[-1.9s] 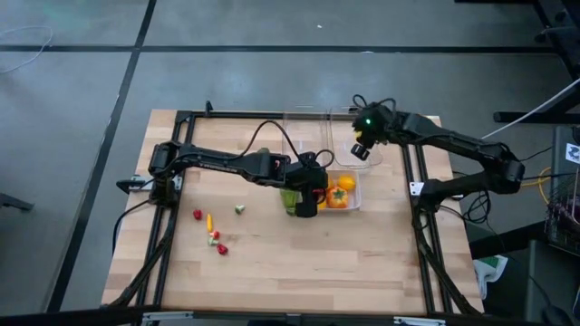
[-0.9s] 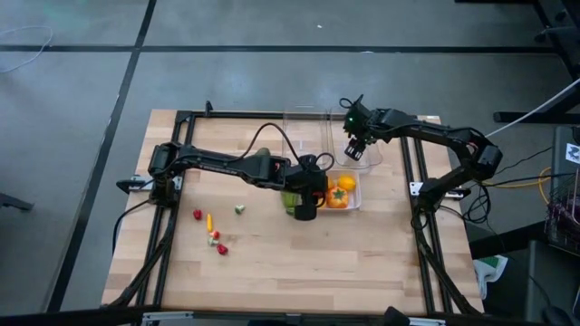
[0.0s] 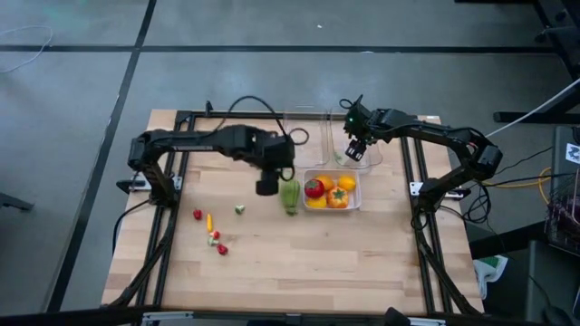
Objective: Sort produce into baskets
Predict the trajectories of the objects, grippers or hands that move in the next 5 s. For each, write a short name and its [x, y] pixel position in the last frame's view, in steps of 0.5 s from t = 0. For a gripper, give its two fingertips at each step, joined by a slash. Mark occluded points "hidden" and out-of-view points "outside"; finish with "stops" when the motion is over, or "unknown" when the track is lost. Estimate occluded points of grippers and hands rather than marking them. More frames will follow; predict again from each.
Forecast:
dark green avocado: hidden hidden hidden hidden [263, 155] hidden hidden hidden hidden hidden [337, 186]
robot's left gripper: [277, 163]/[277, 174] [263, 147]/[265, 157] [258, 140]/[262, 150] [255, 138]/[261, 151] [256, 145]/[265, 155] [256, 149]/[265, 159] [259, 152]/[267, 162] [259, 153]/[265, 161] [264, 140]/[269, 149] [298, 140]/[304, 149] [335, 177]/[338, 188]

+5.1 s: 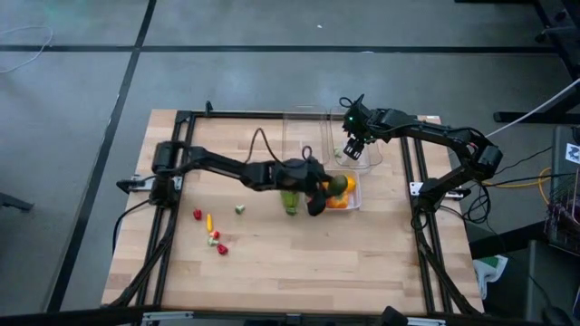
robot's left gripper: [336, 181]/[339, 193] [335, 181]/[337, 192] [333, 174]/[337, 188] [337, 167]/[341, 183] [313, 145]/[316, 164] [270, 145]/[273, 162] [271, 154]/[275, 170] [274, 158]/[278, 172] [272, 159]/[276, 170] [274, 162]/[276, 167] [273, 165]/[275, 170]

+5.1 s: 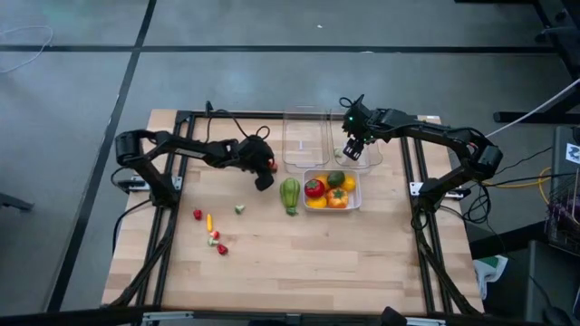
small orange-red tomato: [273, 166] [290, 170] [307, 174] [324, 177] [328, 180] [332, 183] [333, 185] [324, 179] [326, 179] [325, 184] [325, 185]
robot's left gripper: [274, 168]/[276, 173] [288, 186]/[289, 191] [303, 177]/[305, 182] [328, 177]/[329, 184] [335, 188]/[337, 192] [334, 186]/[337, 192] [335, 183]/[338, 190] [325, 180]/[329, 187] [328, 180]/[331, 186] [327, 180]/[333, 191] [330, 173]/[334, 186]

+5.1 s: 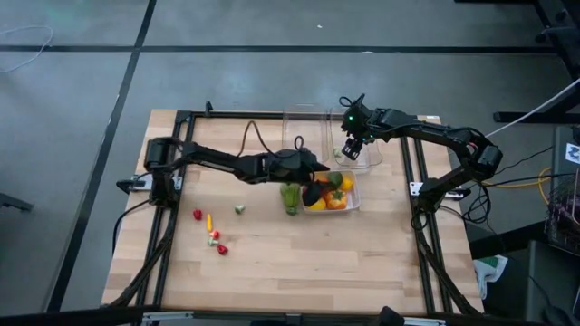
small green and white vegetable: [239, 209] [239, 209] hidden hidden hidden hidden hidden hidden hidden [288, 187] [291, 183]
robot's left gripper: [329, 170]/[333, 184] [295, 166]/[296, 182] [251, 183]/[252, 198] [243, 194]/[245, 207] [238, 202]/[240, 216] [239, 203]/[240, 217] [239, 205]/[240, 215] [240, 207]/[241, 213] [249, 207]/[250, 212] [280, 193]/[280, 199] [296, 177]/[297, 184]
robot's right gripper: [350, 143]/[356, 134] [346, 138]/[353, 128] [344, 140]/[350, 131] [345, 131]/[352, 121] [332, 138]/[336, 129] [324, 162]/[325, 151] [320, 169]/[321, 157] [320, 169]/[321, 156] [319, 169]/[320, 157] [306, 173]/[306, 163] [301, 173]/[303, 167]

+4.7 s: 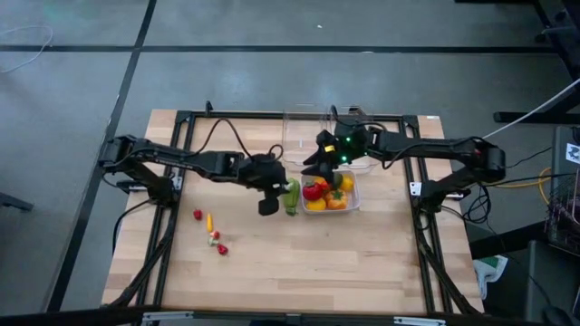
small green and white vegetable: [288, 187] [292, 181] [296, 176] [298, 173] [299, 170] [298, 164] hidden hidden hidden hidden hidden
robot's left gripper: [289, 185]/[290, 192] [300, 173]/[300, 180] [302, 171]/[303, 178] [302, 171]/[302, 178] [302, 168]/[302, 175] [300, 161]/[303, 174] [299, 157]/[302, 170] [299, 157]/[302, 170] [297, 159]/[300, 171] [297, 159]/[300, 172] [270, 194]/[269, 206]
robot's right gripper: [302, 172]/[303, 164] [301, 173]/[303, 168] [301, 173]/[303, 169] [302, 172]/[303, 170] [301, 170]/[301, 169] [301, 159]/[302, 158] [318, 144]/[319, 143] [343, 134]/[344, 133] [344, 135]/[345, 134] [344, 139]/[349, 135] [344, 140]/[350, 134]

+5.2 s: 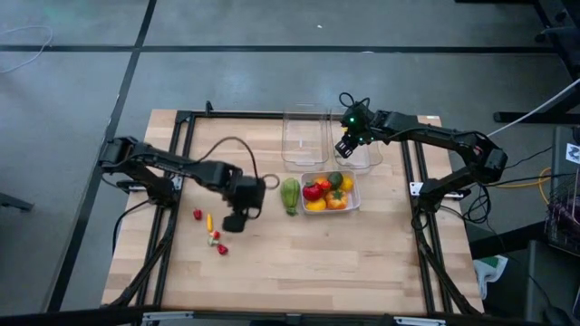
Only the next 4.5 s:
small red strawberry: [215, 235] hidden hidden hidden hidden hidden [298, 175] [302, 165] stops
robot's left gripper: [249, 208]/[247, 220] [223, 225]/[222, 237] [214, 228]/[214, 240] [215, 229]/[216, 240] [217, 232]/[217, 238] [240, 225]/[240, 230] [292, 190]/[292, 195] [305, 162]/[305, 168] stops
robot's right gripper: [344, 140]/[350, 134] [343, 141]/[349, 135] [343, 141]/[349, 135] [343, 141]/[349, 135] [343, 140]/[349, 135] [341, 144]/[346, 139] [329, 155]/[333, 150] [309, 161]/[309, 154] [301, 173]/[300, 164] [300, 171]/[300, 166]

